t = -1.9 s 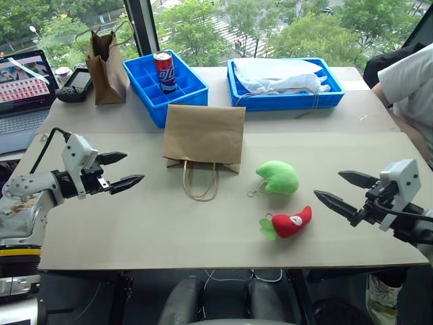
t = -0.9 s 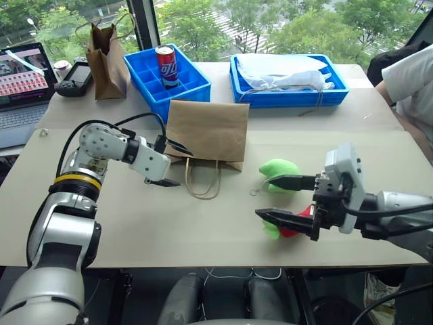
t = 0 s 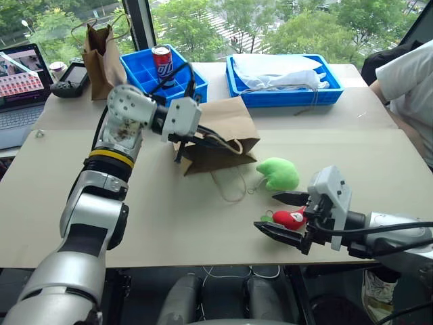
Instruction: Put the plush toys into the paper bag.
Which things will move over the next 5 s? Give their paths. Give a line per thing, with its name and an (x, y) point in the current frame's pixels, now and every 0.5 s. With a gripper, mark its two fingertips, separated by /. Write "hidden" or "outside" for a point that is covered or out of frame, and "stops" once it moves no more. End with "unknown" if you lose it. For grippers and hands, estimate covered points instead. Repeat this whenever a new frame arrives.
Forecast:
brown paper bag: (216, 136) (214, 152) (209, 164) (211, 168) (215, 170) (214, 172) (210, 168) (212, 159) (215, 155) stops
red chili plush toy: (286, 220) (283, 218) (285, 220) (282, 218) (283, 218) (281, 217) (281, 217) (283, 217) (286, 217) (284, 217) (291, 201)
left gripper: (228, 144)/(227, 148) (238, 140)/(237, 143) (220, 164)/(219, 167) (223, 175)/(222, 178) (234, 176)/(233, 179) (234, 165)/(233, 167) (224, 133)/(223, 135) (223, 122)/(222, 124) (227, 125)/(226, 127) stops
right gripper: (271, 196)/(253, 223) (259, 188)/(241, 216) (254, 174)/(237, 202) (253, 195)/(241, 211) (234, 197)/(229, 203) (222, 197)/(220, 199) (221, 197)/(220, 199) (241, 184)/(233, 191) (288, 191)/(275, 213) (305, 204)/(298, 225) (316, 200)/(313, 207)

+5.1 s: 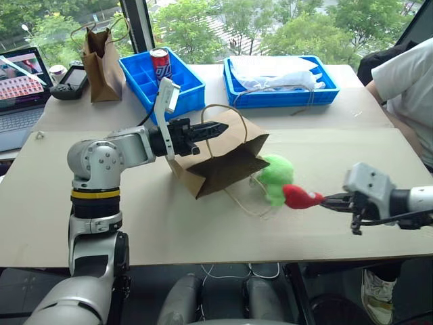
brown paper bag: (218, 154) (218, 156) (217, 155) (210, 153) (207, 153) (208, 153) (210, 154) stops
red chili plush toy: (294, 196) (243, 184) (223, 172) (208, 170) hidden hidden hidden hidden hidden hidden hidden
green plush toy: (275, 171) (273, 170) hidden (273, 172) (271, 172) (264, 172) (252, 171) (230, 162) (229, 165) (227, 162) (227, 159)
left gripper: (229, 125)/(228, 127) (234, 127)/(233, 129) (233, 125)/(232, 127) (232, 123)/(232, 125) (234, 124)/(233, 126) (238, 124)/(237, 126) (244, 124)/(243, 126) (248, 124)/(248, 126) (242, 118)/(242, 121) (242, 117)/(242, 119) (241, 113)/(240, 115)
right gripper: (320, 198)/(318, 203) (269, 185)/(267, 190) (238, 169)/(237, 174) (235, 156)/(222, 175) (270, 162)/(254, 178) (277, 173)/(267, 181) (267, 173)/(260, 177) (231, 154)/(225, 157) (254, 150)/(237, 162) (254, 185)/(239, 206) (254, 185)/(248, 193)

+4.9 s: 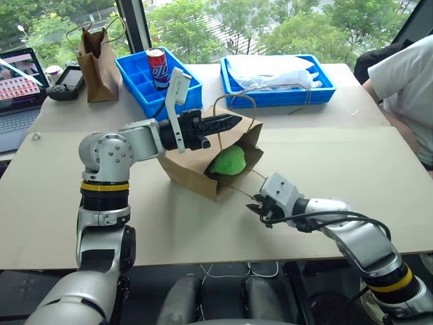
brown paper bag: (212, 154) (220, 155) (223, 158) (222, 161) (224, 163) (225, 163) (225, 163) (226, 162) (233, 159) (243, 162) (244, 164)
green plush toy: (228, 161) (225, 151) (225, 151) (223, 157) (224, 160) (225, 160) hidden hidden hidden hidden hidden
left gripper: (242, 117)/(242, 119) (235, 96)/(234, 98) (223, 92)/(225, 95) (199, 101)/(208, 106) (188, 119)/(197, 132) (196, 155)/(203, 181) (206, 162)/(219, 184) (209, 163)/(228, 184) (213, 168)/(219, 175) (212, 161)/(215, 166) (206, 152)/(211, 163)
right gripper: (253, 196)/(246, 205) (259, 142)/(256, 147) (261, 117)/(256, 128) (275, 110)/(260, 139) (274, 124)/(261, 153) (249, 159)/(246, 166) (227, 169)/(226, 171) (221, 164)/(220, 166) (223, 162)/(223, 164) (251, 171)/(250, 173) (278, 185)/(277, 187)

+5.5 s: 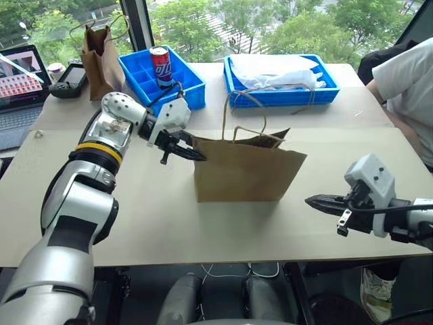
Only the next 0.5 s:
left gripper: (200, 144)/(207, 159) (154, 143)/(161, 162)
right gripper: (306, 199)/(304, 201) (312, 187)/(311, 189)

